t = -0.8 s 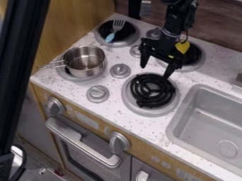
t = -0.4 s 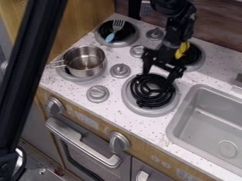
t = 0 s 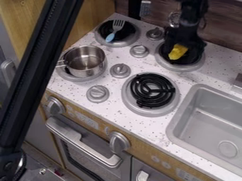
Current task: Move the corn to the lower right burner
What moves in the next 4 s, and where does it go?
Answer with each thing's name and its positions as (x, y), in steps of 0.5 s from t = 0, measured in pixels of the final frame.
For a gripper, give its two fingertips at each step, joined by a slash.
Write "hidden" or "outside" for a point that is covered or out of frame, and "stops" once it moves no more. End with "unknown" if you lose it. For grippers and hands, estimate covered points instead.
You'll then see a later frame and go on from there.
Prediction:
yellow toy corn: (179, 50) (179, 50) (179, 50) (178, 49) (171, 45) (160, 53) (147, 69) (138, 82) (143, 86)
black robot gripper: (166, 51)/(190, 60) (168, 50)/(190, 60) (162, 54)/(184, 63) (161, 55)/(181, 64) (156, 53)/(173, 61) (146, 62)/(162, 70) (133, 78)/(148, 85) (123, 92)/(139, 99) (128, 96)/(143, 104)

